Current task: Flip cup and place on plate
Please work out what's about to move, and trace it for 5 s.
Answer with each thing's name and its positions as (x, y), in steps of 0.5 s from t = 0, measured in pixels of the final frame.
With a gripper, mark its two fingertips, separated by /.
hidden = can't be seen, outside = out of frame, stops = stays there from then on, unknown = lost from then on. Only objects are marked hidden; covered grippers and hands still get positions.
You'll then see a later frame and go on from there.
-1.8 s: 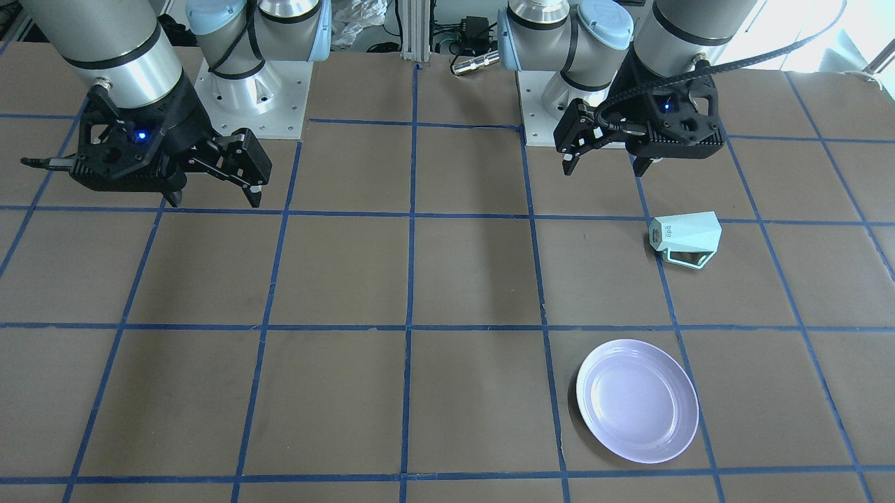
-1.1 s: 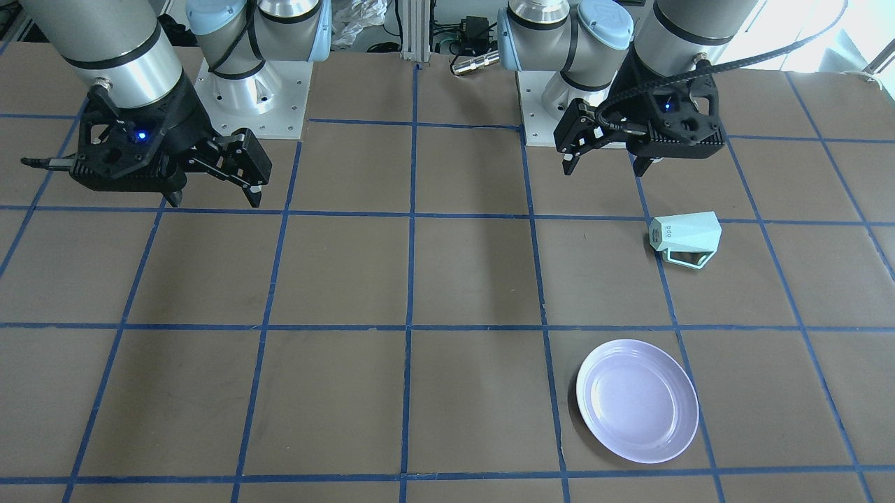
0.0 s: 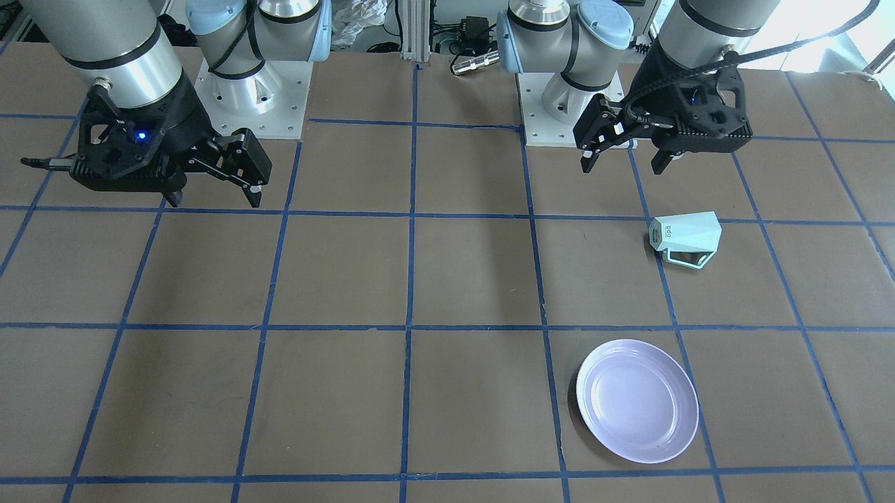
robot's left gripper: (651, 171)/(587, 169) (708, 172)/(645, 169) (752, 170)/(694, 163) (785, 174)/(735, 164) (786, 178)/(750, 168) (774, 191)/(749, 178) (755, 203)/(742, 187) (741, 214)/(735, 196) (718, 229)/(719, 210) (700, 230)/(704, 212) (694, 223)/(695, 219)

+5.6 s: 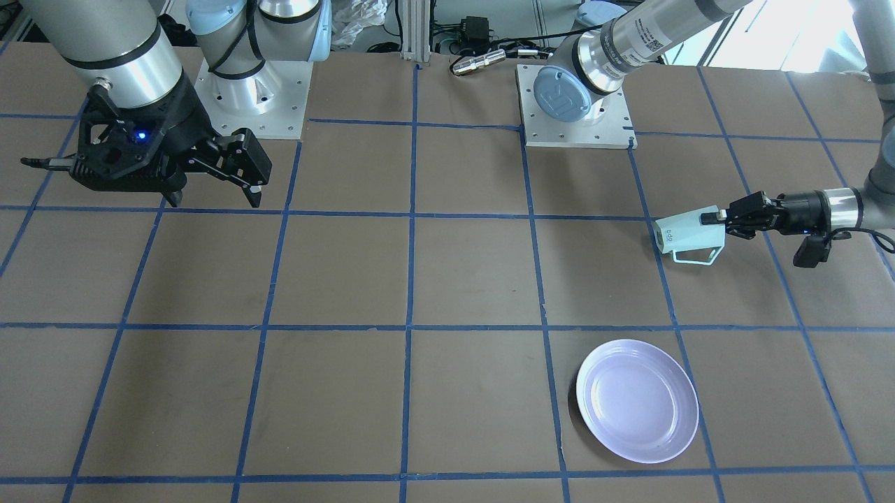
mint green faceted cup: (691, 233) (706, 224) (704, 219) (690, 216) (678, 235) (666, 267) (655, 298) (651, 339) (649, 376) stops
robot's left gripper: (700, 221)/(700, 220) (714, 214)/(714, 213) (715, 199)/(715, 198) (684, 195)/(683, 195) (667, 217)/(665, 216) (654, 245)/(652, 244) (636, 274)/(634, 273) (640, 316)/(638, 316) (637, 351)/(635, 350) (634, 358)/(632, 357) (625, 361)/(623, 360)

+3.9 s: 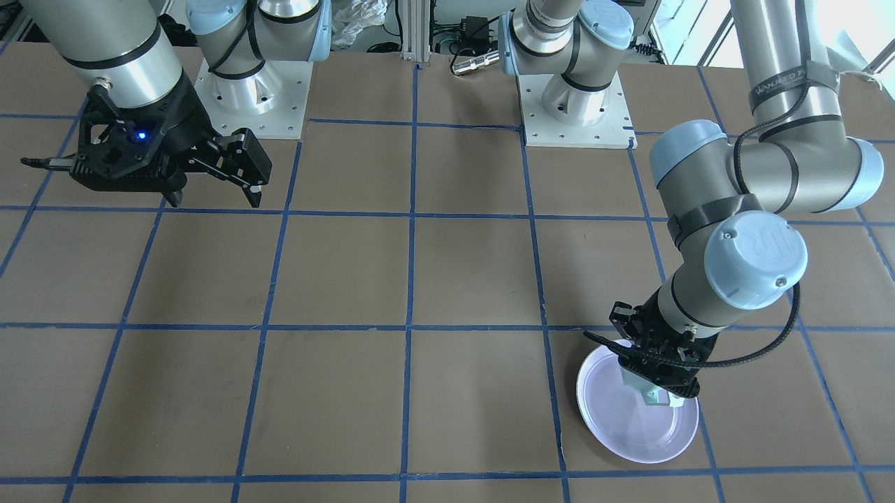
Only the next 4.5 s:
robot's left gripper: (638, 348)/(636, 347) (635, 357)/(633, 356) (626, 361)/(624, 360) (623, 363)/(621, 362) (651, 370)/(610, 349) (662, 317)/(600, 293) (645, 240)/(578, 227) (631, 187)/(564, 179) (635, 166)/(569, 165) (638, 164)/(571, 165)

